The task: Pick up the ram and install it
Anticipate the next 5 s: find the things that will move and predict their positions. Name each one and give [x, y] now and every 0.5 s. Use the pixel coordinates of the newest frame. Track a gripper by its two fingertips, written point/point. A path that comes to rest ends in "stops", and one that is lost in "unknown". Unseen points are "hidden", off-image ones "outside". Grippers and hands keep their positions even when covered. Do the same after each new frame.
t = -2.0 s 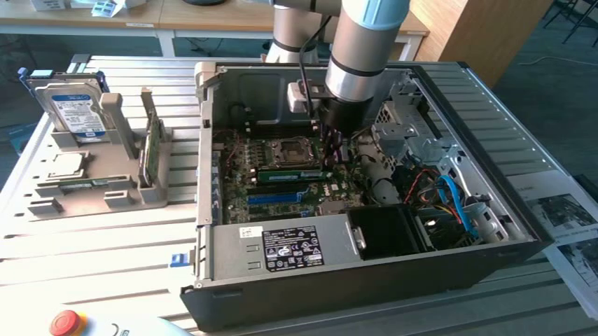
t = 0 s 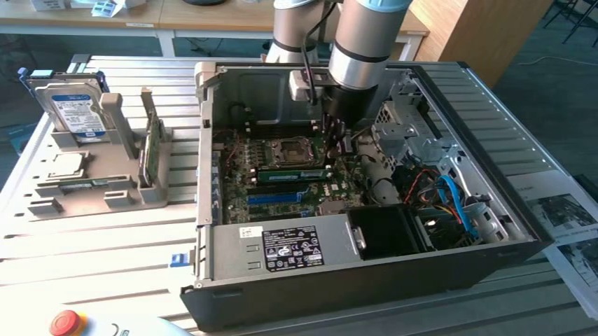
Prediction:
gripper: [328, 162]/[328, 162] [327, 162]/[327, 162] [322, 162]/[322, 162] [314, 163]/[314, 163] [307, 163]/[307, 163] [299, 164]/[299, 164] [291, 164]/[291, 164] stops

